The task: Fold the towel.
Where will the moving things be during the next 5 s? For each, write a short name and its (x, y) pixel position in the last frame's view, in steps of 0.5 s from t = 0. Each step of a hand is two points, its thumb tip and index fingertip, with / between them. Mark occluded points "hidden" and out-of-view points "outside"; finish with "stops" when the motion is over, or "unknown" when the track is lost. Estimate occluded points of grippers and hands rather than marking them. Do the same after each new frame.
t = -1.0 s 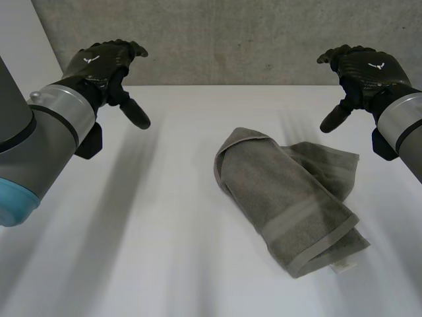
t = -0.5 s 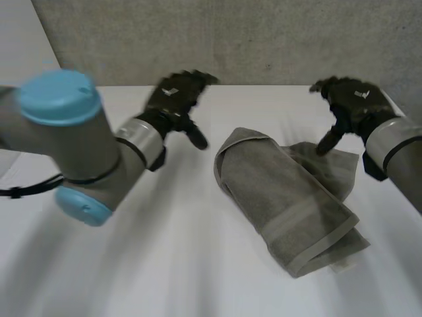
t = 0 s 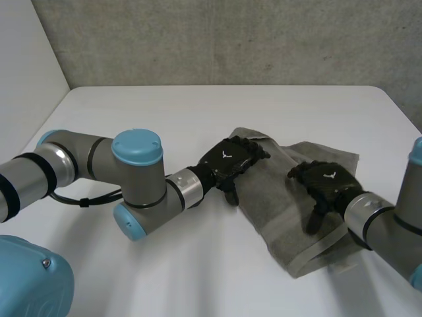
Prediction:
gray towel: (293, 195) (279, 196) (265, 196) (259, 196) (259, 196) (258, 196) (260, 197) (230, 137) (184, 100) (184, 171) (184, 174)
left robot hand: (234, 203)/(268, 156) (224, 226)/(253, 170) (214, 250)/(237, 184) (176, 199)/(186, 141) (177, 208)/(186, 160) (185, 186)/(187, 166) (186, 182)/(183, 159) (170, 106)/(173, 92) (156, 96)/(164, 83) (171, 215)/(177, 187) (159, 240)/(166, 183)
right robot hand: (310, 230)/(289, 175) (309, 214)/(276, 161) (309, 197)/(263, 146) (289, 196)/(257, 137) (245, 192)/(231, 145) (247, 168)/(238, 157) (267, 174)/(257, 164) (279, 99)/(268, 88) (291, 80)/(280, 69) (289, 173)/(278, 166) (301, 161)/(294, 154)

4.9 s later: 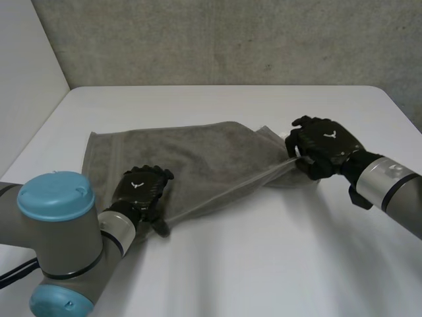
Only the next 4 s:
left robot hand: (166, 233)/(171, 177) (133, 267)/(145, 207) (88, 269)/(102, 216) (89, 269)/(100, 226) (92, 258)/(101, 232) (98, 226)/(105, 209) (106, 206)/(118, 193) (98, 256)/(108, 220) (99, 259)/(107, 225)
right robot hand: (299, 163)/(291, 157) (313, 153)/(303, 145) (310, 157)/(301, 149) (309, 157)/(301, 150) (309, 157)/(301, 150) (315, 151)/(307, 143) (312, 163)/(304, 157) stops

